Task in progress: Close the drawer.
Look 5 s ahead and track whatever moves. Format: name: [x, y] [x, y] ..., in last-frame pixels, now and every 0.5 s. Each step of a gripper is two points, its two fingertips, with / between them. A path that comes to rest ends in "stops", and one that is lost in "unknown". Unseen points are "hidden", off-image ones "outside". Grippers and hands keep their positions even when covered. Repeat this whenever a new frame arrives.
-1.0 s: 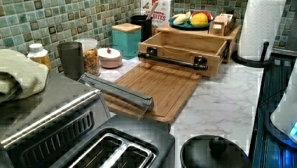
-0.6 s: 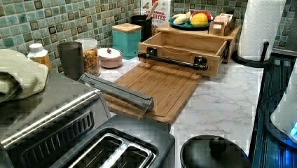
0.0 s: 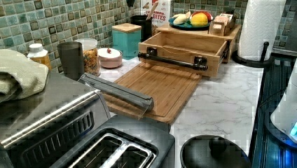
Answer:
wooden drawer with black handle: [183, 53] [183, 53] [183, 53] [183, 53] [183, 53] [183, 53] [184, 52] [185, 51] [189, 48] [193, 44] [196, 42]
black robot gripper: [129, 6]/[132, 6] [133, 18]/[136, 18] [135, 38]/[138, 38] [140, 49]/[142, 50] [148, 59]/[151, 59] [153, 62]/[156, 63] [158, 61]/[161, 62] [159, 60]/[162, 60] [164, 55]/[167, 56] [169, 51]/[172, 51] [173, 47]/[176, 48]

